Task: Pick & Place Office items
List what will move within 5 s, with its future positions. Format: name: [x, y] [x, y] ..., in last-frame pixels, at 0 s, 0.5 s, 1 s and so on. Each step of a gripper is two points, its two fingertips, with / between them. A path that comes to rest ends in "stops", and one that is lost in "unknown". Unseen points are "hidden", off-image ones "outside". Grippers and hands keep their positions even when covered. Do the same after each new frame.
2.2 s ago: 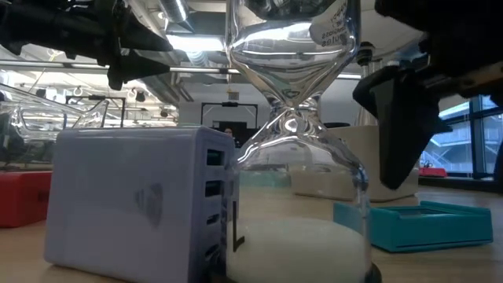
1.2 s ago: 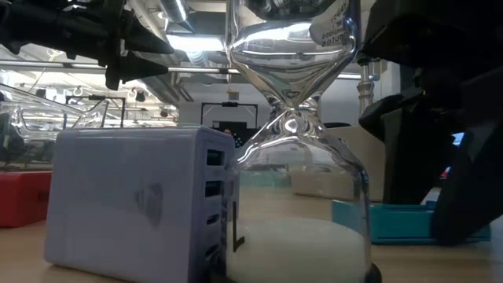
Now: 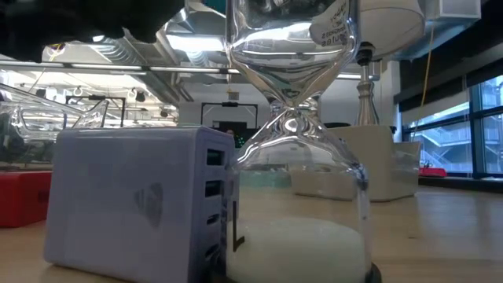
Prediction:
teal plastic box: [223, 3] [222, 7] [217, 7] [214, 4] [213, 3] hidden hidden hidden [52, 52] [13, 115] [3, 142]
robot's left gripper: [184, 1]/outside outside [223, 3]/outside [223, 6]/outside [222, 3]/outside outside [226, 4]/outside outside [73, 34]/[77, 17] [4, 116]/[15, 112] outside/[6, 125]
robot's right gripper: [229, 15]/[236, 20] [224, 17]/[231, 25] [228, 22]/[234, 27] [225, 5]/[231, 12] [225, 5]/[231, 12] [225, 5]/[233, 12] outside/[268, 9] outside/[412, 29] outside/[481, 26] outside/[485, 47] outside/[478, 46]

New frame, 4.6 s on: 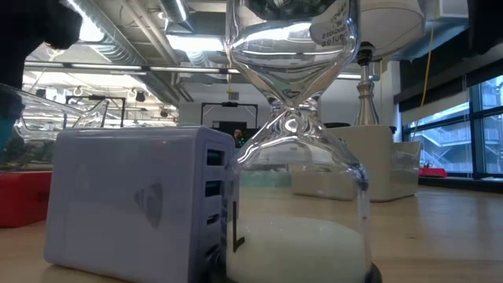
teal plastic box: [3, 130] [3, 144] stops
robot's left gripper: [1, 124]/[11, 120] outside/[4, 126] [2, 108]/[7, 101] [89, 42]/[95, 23] [131, 18]/outside outside outside outside outside outside outside
robot's right gripper: outside/[478, 47] outside/[479, 47] outside/[489, 48] outside outside outside outside outside/[387, 8] outside outside outside

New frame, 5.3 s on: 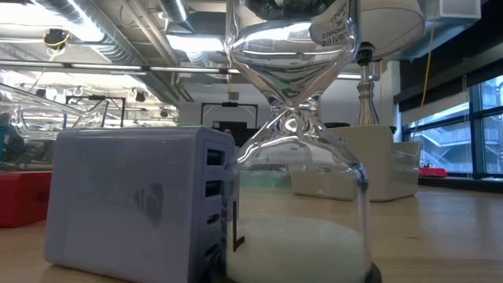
robot's left gripper: outside outside outside [262, 15]/outside outside outside outside outside outside outside [136, 24]/[145, 15]
robot's right gripper: outside outside outside outside/[402, 32] [427, 5]/[404, 34] [411, 10]/[392, 33] [399, 14]/[384, 34] [399, 14]/[384, 34] [399, 13]/[384, 34] [369, 15]/[366, 29] [329, 6]/[343, 23]

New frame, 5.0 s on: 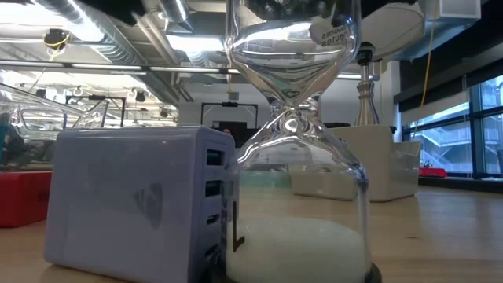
translucent green item: hidden hidden hidden hidden hidden hidden hidden [196, 116] [253, 87] [302, 82] [324, 111]
robot's left gripper: [136, 24]/[145, 15] [139, 38]/[149, 33] [135, 39]/[144, 37] [134, 40]/[142, 39] [134, 40]/[142, 39] [134, 40]/[142, 39] [133, 40]/[142, 39] [134, 39]/[142, 38] [129, 39]/[137, 37] [129, 37]/[136, 35] [131, 36]/[139, 33]
robot's right gripper: [329, 6]/[343, 23] [243, 31]/[263, 53] [186, 79]/[203, 85] [169, 108]/[188, 116] [171, 119]/[191, 125] [174, 124]/[197, 133] [181, 129]/[198, 135] [184, 100]/[196, 108] [240, 51]/[250, 57] [296, 66]/[304, 67] [309, 106]/[321, 104]

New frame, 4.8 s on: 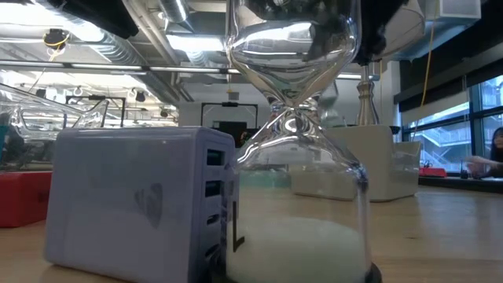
translucent green item: [325, 101] [322, 126] [325, 132] hidden hidden hidden hidden hidden hidden hidden hidden
robot's left gripper: [129, 37]/[137, 34] [136, 35]/[144, 33] [136, 35]/[145, 33] [141, 28]/[150, 26] [123, 70]/[133, 76] [121, 90]/[133, 88] [118, 108]/[138, 108] [120, 118]/[142, 120] [123, 132]/[144, 135] [124, 146]/[144, 148] [128, 147]/[142, 149]
robot's right gripper: [309, 86]/[319, 84] [301, 118]/[315, 117] [298, 123]/[316, 125] [286, 94]/[309, 98] [297, 27]/[312, 45] [303, 30]/[314, 47] [306, 33]/[315, 48] [309, 34]/[315, 49] [310, 34]/[315, 49] [306, 40]/[313, 53] [304, 43]/[312, 55]

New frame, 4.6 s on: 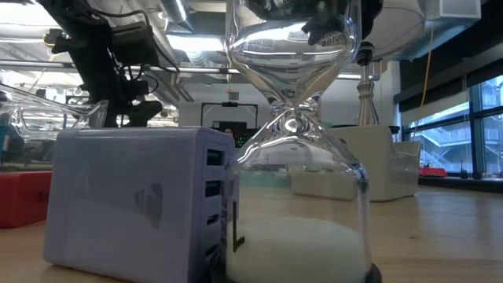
red and clear item: hidden hidden [175, 107] hidden hidden hidden hidden hidden hidden hidden [309, 33]
robot's left gripper: [125, 146]/[145, 148] [128, 147]/[142, 149] [173, 92]/[185, 86] outside outside outside outside outside outside outside outside
robot's right gripper: [304, 41]/[312, 54] [304, 43]/[312, 55] [293, 30]/[302, 45] outside outside outside outside outside outside outside outside/[310, 15]

